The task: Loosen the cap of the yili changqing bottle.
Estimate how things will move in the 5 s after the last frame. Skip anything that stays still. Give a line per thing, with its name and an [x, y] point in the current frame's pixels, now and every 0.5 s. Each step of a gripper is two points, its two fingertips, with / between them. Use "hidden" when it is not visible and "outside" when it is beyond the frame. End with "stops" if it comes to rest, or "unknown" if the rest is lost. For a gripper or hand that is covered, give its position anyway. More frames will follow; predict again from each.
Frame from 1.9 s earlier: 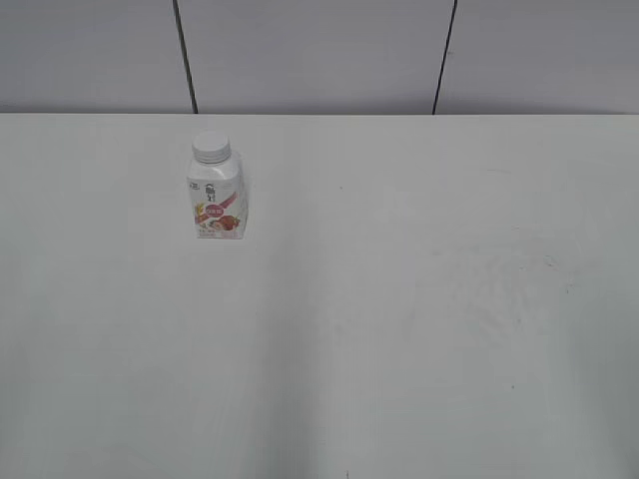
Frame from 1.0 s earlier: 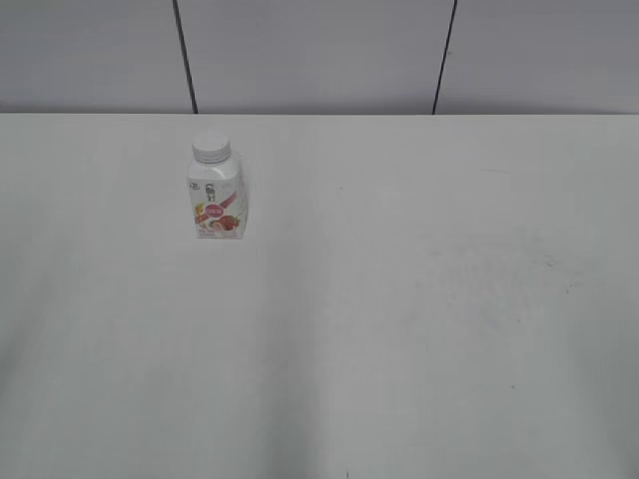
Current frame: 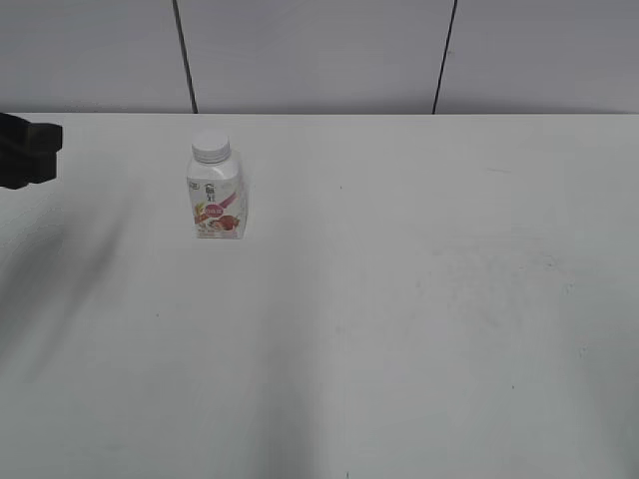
white yogurt bottle: [217, 192] [217, 192] [217, 192] [217, 192] [217, 192] [217, 191] [230, 188] [298, 225] [327, 265] [330, 273] [330, 270]
white bottle cap: [211, 147] [211, 147] [211, 147] [211, 147] [211, 147] [211, 145] [224, 140] [295, 173] [326, 217] [329, 226] [330, 223]
robot's left gripper: [6, 114]/[51, 126] [62, 142]/[93, 162] [122, 163]/[135, 193] [174, 165]/[178, 199] [217, 190]/[219, 220] [233, 185]/[235, 209] [241, 188]/[243, 207] [315, 212]/[318, 238] [351, 258]/[354, 287] [348, 270]/[351, 297] [349, 270]/[351, 297]

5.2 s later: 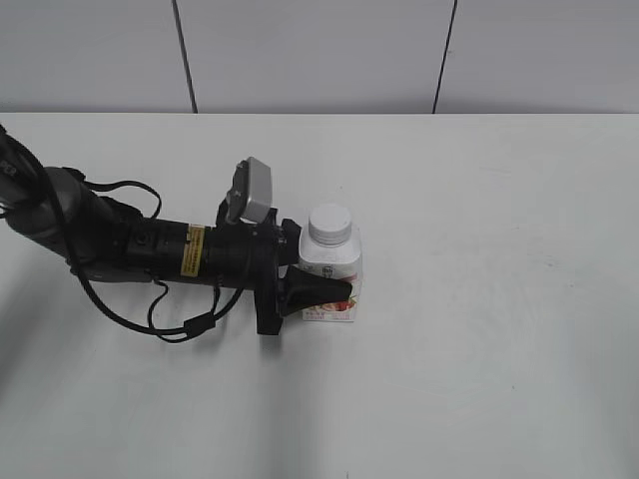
robot's right gripper: outside outside outside outside outside [446, 138]/[505, 154] [311, 151]/[368, 162] [295, 190]/[352, 197] [292, 217]/[349, 222] [303, 218]/[344, 221] [311, 228]/[338, 212]

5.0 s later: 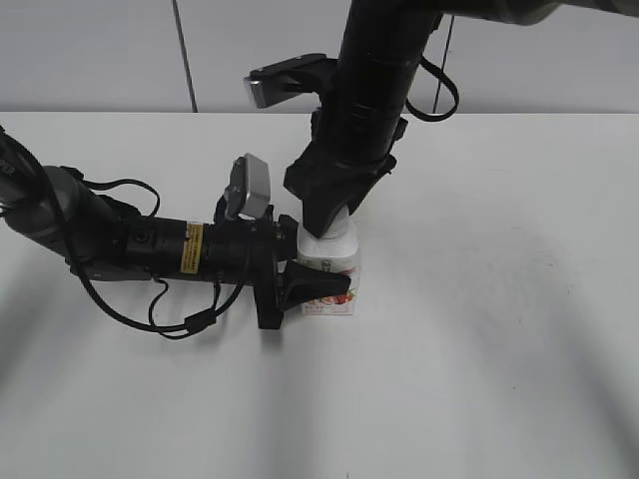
white bottle cap: [327, 217] [326, 217] [326, 216] [334, 175] [419, 165] [503, 226] [610, 280] [623, 280] [617, 290] [609, 293] [608, 293]
robot's left gripper: [346, 259]/[352, 285] [346, 266]/[350, 293] [346, 266]/[350, 293] [346, 270]/[349, 297] [346, 270]/[349, 297] [347, 271]/[349, 298] [347, 271]/[349, 298] [347, 271]/[349, 298] [347, 271]/[349, 299] [347, 275]/[348, 303] [349, 272]/[349, 318]
robot's right gripper: [312, 229]/[337, 211] [324, 236]/[326, 208] [325, 230]/[319, 202] [332, 193]/[331, 164] [399, 174]/[419, 154] [481, 232]/[509, 226] [588, 285]/[622, 288] [600, 279]/[634, 283] [595, 290]/[629, 294] [585, 288]/[633, 295] [585, 286]/[631, 293]

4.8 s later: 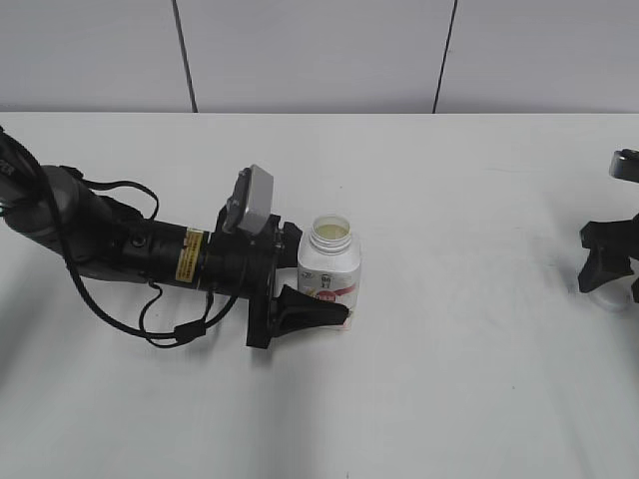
robot's left gripper: [347, 274]/[349, 311] [352, 253]/[352, 301] [348, 161]/[351, 213] [223, 64]/[265, 88] [77, 81]/[134, 92] [57, 126]/[118, 129] [19, 146]/[87, 153] outside outside outside outside
robot's right gripper: [585, 286]/[631, 294] [585, 285]/[631, 293] [590, 295]/[637, 305] [616, 193]/outside outside outside outside outside outside outside outside

